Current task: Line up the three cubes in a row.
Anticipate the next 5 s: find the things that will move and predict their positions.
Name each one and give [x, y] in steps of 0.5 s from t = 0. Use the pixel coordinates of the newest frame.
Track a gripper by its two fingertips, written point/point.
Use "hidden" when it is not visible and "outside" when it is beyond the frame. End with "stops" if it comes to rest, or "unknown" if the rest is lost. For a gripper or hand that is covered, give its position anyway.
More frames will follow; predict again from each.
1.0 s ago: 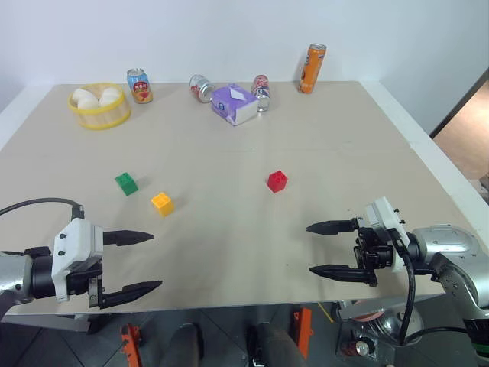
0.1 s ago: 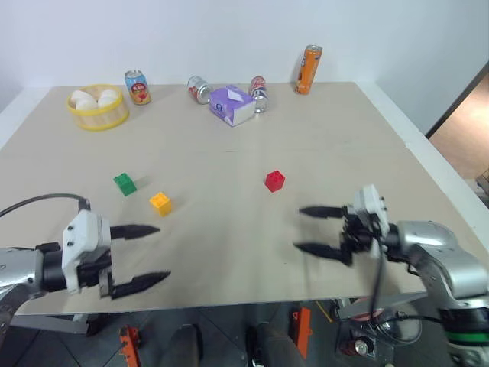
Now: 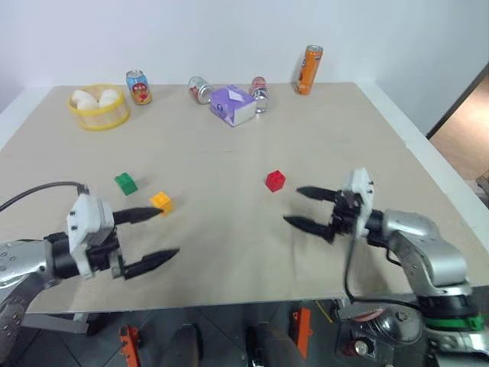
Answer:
red cube: [275, 181] [275, 181] [274, 180] [270, 201] [265, 221] [264, 228] stops
green cube: [126, 183] hidden hidden hidden [121, 184] [121, 184] [121, 184] [121, 184] [118, 184] [125, 178] [144, 162]
left gripper: [164, 210]/[180, 249] [176, 174]/[202, 200] [180, 166]/[206, 192] [181, 191]/[201, 222] [181, 216]/[195, 253] [180, 226]/[193, 265] [147, 174]/[174, 200] [96, 160]/[122, 177] [103, 175]/[129, 190] [117, 177]/[137, 188] [138, 162]/[154, 174]
right gripper: [296, 190]/[282, 217] [295, 170]/[271, 181] [281, 175]/[264, 182] [272, 194]/[261, 206] [263, 212]/[258, 230] [254, 220]/[258, 245] [250, 177]/[251, 212] [221, 160]/[212, 192] [225, 158]/[212, 190] [232, 164]/[221, 197] [248, 181]/[244, 219]

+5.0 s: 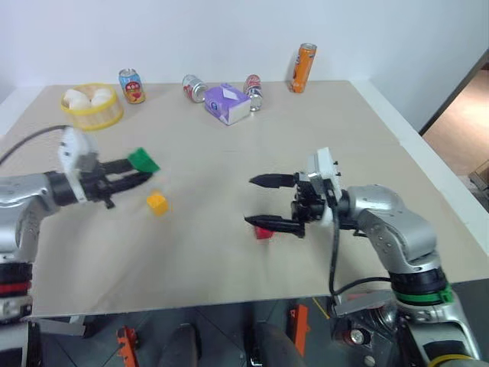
green cube: [144, 162] [202, 220] [220, 225] [220, 230] stops
yellow cube: [157, 203] hidden [155, 203] [155, 203] [155, 203] [155, 203] [155, 203] [154, 202] [173, 227] [178, 232] [179, 232]
left gripper: [138, 162]/[154, 174] [197, 216]/[207, 231] [216, 220]/[224, 236] [206, 216]/[215, 233] [181, 197]/[195, 217] [155, 178]/[175, 200] [142, 194]/[163, 211] [149, 200]/[166, 206] [170, 221]/[183, 239] [176, 226]/[187, 244] [188, 216]/[192, 245]
right gripper: [248, 181]/[244, 219] [263, 193]/[263, 231] [268, 195]/[265, 232] [265, 190]/[260, 228] [254, 180]/[249, 218] [244, 170]/[237, 207] [238, 168]/[232, 206] [239, 167]/[232, 205] [251, 193]/[252, 233] stops

